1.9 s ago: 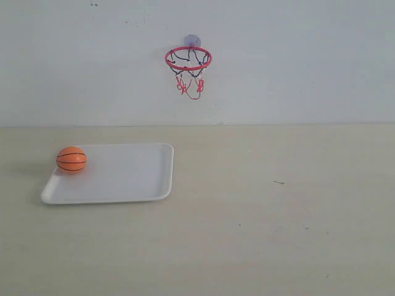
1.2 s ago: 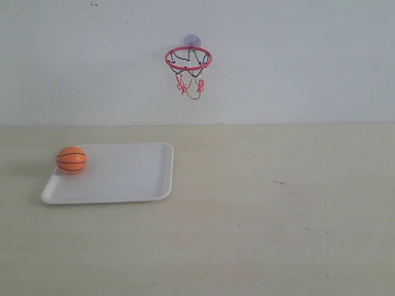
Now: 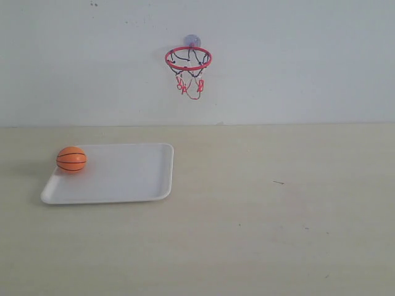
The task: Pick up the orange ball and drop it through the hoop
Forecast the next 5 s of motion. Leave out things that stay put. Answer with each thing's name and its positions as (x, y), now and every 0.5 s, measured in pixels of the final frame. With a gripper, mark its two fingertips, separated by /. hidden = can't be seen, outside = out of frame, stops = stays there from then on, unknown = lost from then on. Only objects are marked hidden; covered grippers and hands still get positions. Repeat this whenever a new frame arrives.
small orange basketball: (72, 160) (72, 160) (72, 160) (72, 160) (72, 160) (72, 160) (72, 160) (73, 159) (68, 127) (85, 47) (140, 17)
robot's left gripper: outside outside outside (51, 121)/(61, 121) (50, 144)/(84, 146) (56, 155)/(88, 158) (58, 168)/(90, 171) (63, 161)/(87, 165) (58, 146)/(82, 150) (70, 12)/(94, 12) (135, 19)/(155, 17)

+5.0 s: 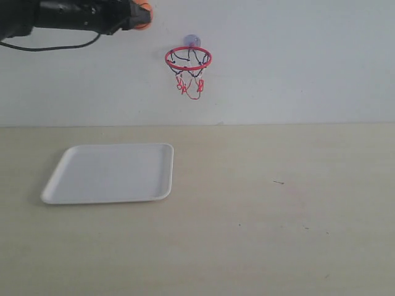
small orange basketball: (140, 17) (167, 20) (170, 26) (183, 32) (195, 72) (243, 115) (272, 121) (300, 124) (308, 128) (296, 134) (285, 139)
robot's left gripper: (135, 19)/(155, 17) (157, 25)/(178, 24) (162, 32)/(182, 30) (175, 37)/(194, 36) (170, 37)/(193, 36) (164, 38)/(183, 37) (128, 79)/(129, 79) (108, 127)/(109, 126) (96, 267)/(98, 265) outside/(93, 294) (29, 174)/(31, 173)

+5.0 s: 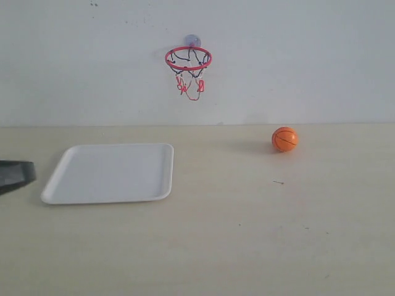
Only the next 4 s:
small orange basketball: (285, 139) (267, 139) (262, 139) (258, 137) (251, 133) (238, 128) (223, 123) (227, 124) (233, 125)
robot's left gripper: (29, 174)/(31, 173) outside outside outside outside outside stops

